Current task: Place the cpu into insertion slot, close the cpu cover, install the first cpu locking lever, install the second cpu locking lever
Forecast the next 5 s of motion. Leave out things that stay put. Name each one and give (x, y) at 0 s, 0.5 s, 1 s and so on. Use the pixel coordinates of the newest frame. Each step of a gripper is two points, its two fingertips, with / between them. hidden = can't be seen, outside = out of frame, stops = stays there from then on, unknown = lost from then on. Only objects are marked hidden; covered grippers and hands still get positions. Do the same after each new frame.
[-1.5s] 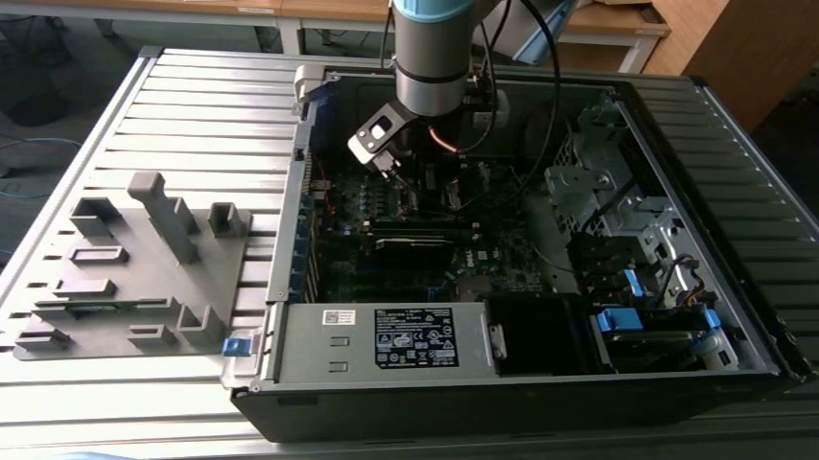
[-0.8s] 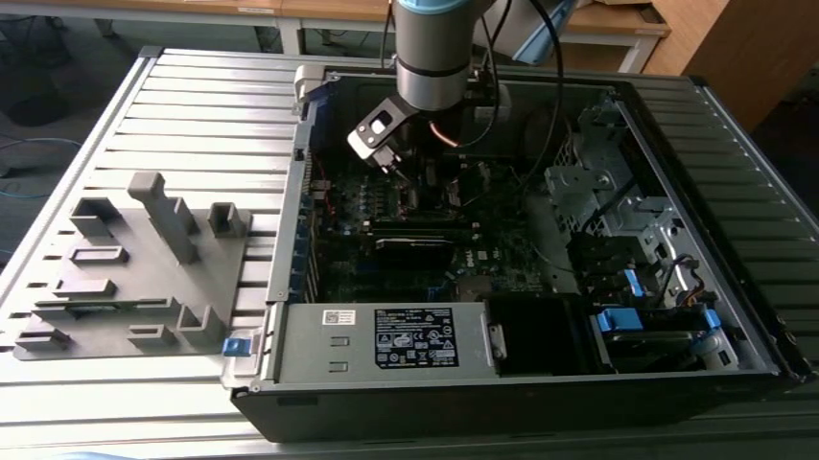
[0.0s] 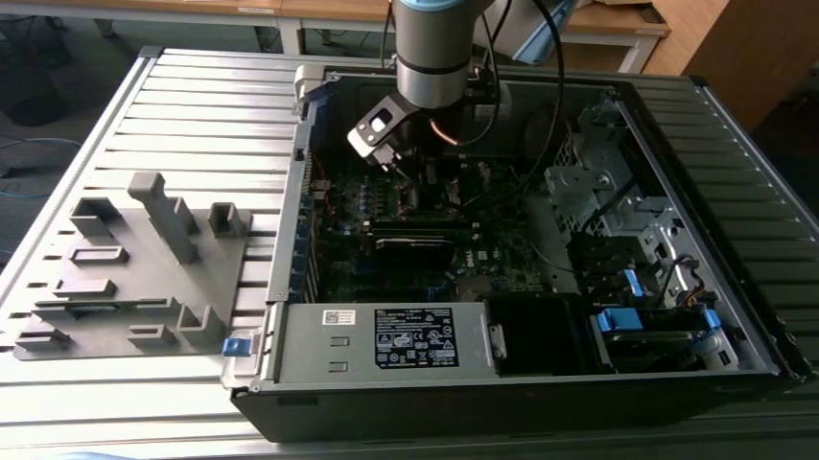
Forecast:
gripper: (430, 206)/(427, 180) (430, 203)/(428, 185) (429, 199)/(428, 190) stops

